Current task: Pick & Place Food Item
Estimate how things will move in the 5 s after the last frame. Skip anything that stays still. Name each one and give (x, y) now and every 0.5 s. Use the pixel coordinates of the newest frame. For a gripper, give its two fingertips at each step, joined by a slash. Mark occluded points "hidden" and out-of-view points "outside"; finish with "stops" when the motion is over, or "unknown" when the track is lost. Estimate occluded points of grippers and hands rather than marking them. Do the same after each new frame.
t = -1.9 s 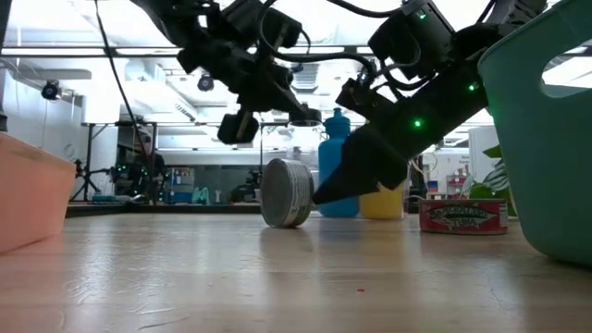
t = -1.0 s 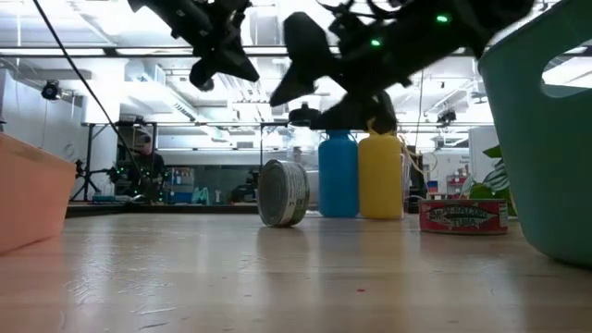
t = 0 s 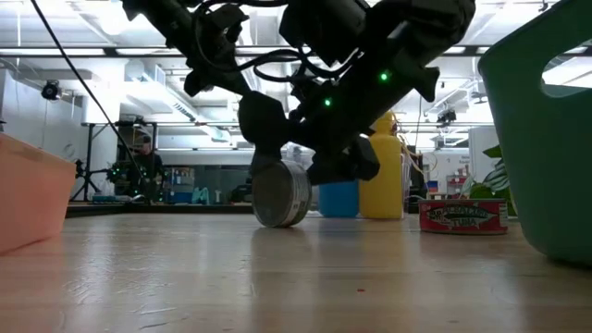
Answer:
silver can with white label: (281, 193) (284, 193) (284, 193) (285, 193) (296, 144) (307, 95) (387, 51) hidden hidden hidden hidden
robot's right gripper: (251, 176)/(296, 188) (250, 178)/(295, 190) (254, 198)/(299, 209) (263, 201)/(291, 207) (268, 204)/(282, 208) (274, 131)/(286, 137) (350, 38)/(359, 50) (550, 19)/(566, 30) outside outside outside

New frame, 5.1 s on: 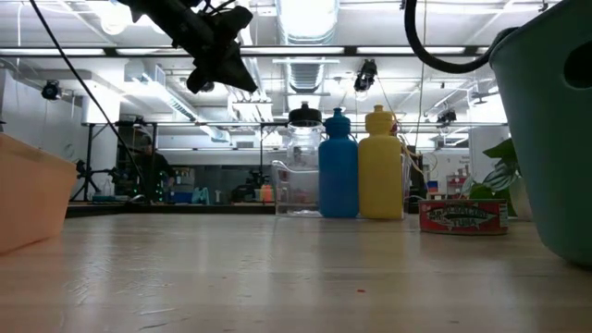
robot's right gripper: outside outside outside outside outside outside outside outside outside outside (460, 40)/(501, 50)

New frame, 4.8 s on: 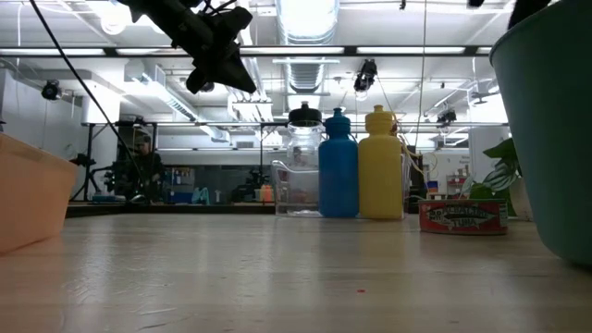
red tuna can: (463, 216) (463, 216) (463, 216) (462, 216) (416, 217) (363, 218) (337, 218) stops
robot's left gripper: (251, 81)/(251, 81) (249, 84)/(249, 84) (249, 84)/(249, 84) (249, 84)/(249, 84) (249, 84)/(249, 84) (248, 84)/(248, 84) (247, 86)/(247, 86) (251, 59)/(251, 59) (267, 65)/(267, 65) (300, 91)/(300, 91) (327, 113)/(327, 113)
robot's right gripper: (479, 5)/(520, 27) (449, 93)/(493, 89) (439, 170)/(484, 170) (443, 198)/(495, 201) (391, 207)/(445, 222) (305, 195)/(354, 228) (298, 177)/(343, 213) (346, 133)/(377, 163) (356, 135)/(382, 164) (408, 157)/(406, 171) (416, 158)/(405, 170)

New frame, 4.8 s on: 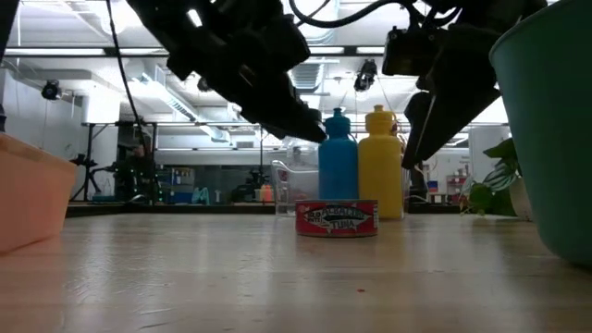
robot's left gripper: (321, 116)/(321, 116) (318, 126)/(318, 126) (316, 128)/(316, 128) (309, 136)/(309, 136) (311, 144)/(311, 144) (306, 172)/(306, 172) (300, 183)/(300, 183) (303, 180)/(303, 180) (305, 162)/(305, 162) (292, 172)/(292, 172) (291, 179)/(291, 179)
robot's right gripper: (419, 159)/(406, 170) (394, 143)/(386, 161) (400, 219)/(385, 213) (374, 215)/(365, 210) (369, 219)/(362, 214) (370, 220)/(362, 214) (369, 219)/(362, 214) (369, 219)/(362, 214) (369, 219)/(362, 214) (369, 219)/(362, 214) (365, 216)/(358, 212)

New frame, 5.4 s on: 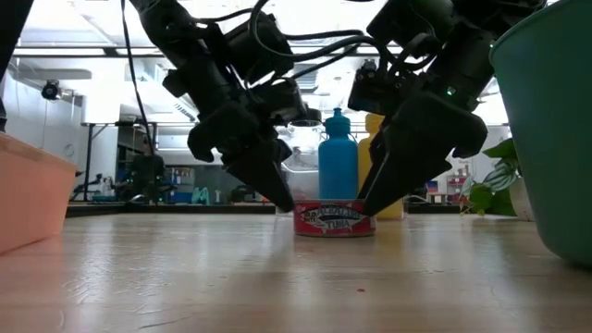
red tuna can: (334, 218) (334, 218) (334, 218) (334, 218) (334, 218) (334, 218) (334, 218) (334, 216) (325, 206) (312, 191) (305, 191)
robot's left gripper: (291, 192)/(291, 192) (286, 196)/(286, 196) (289, 169)/(289, 169) (301, 165)/(301, 165) (299, 170)/(299, 170) (300, 171)/(300, 171) (300, 182)/(300, 182) stops
robot's right gripper: (363, 215)/(357, 211) (362, 214)/(356, 210) (364, 215)/(358, 211) (364, 216)/(358, 212) (364, 216)/(358, 212) (364, 216)/(358, 212) (360, 213)/(355, 210) (357, 210)/(352, 208) (344, 199)/(342, 201) (311, 162)/(319, 175) (300, 152)/(310, 163)

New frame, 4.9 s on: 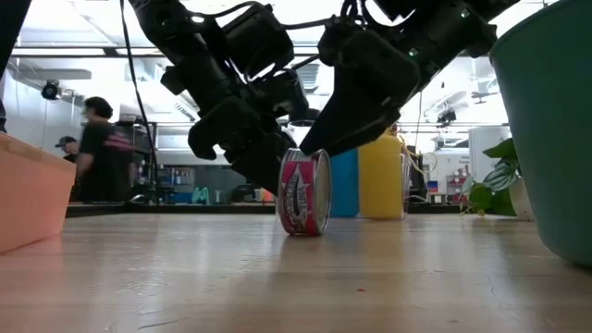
robot's left gripper: (299, 185)/(299, 185) (297, 184)/(297, 184) (284, 172)/(284, 172) (270, 39)/(270, 39) outside outside (144, 25)/(144, 25) (136, 31)/(136, 31) stops
robot's right gripper: (300, 151)/(309, 162) (301, 153)/(311, 163) (320, 121)/(326, 138) (323, 24)/(332, 70) outside/(335, 51) (294, 26)/(344, 73) (292, 121)/(367, 132) (260, 144)/(334, 148) (284, 179)/(358, 175) (276, 200)/(348, 199) (295, 203)/(325, 203)

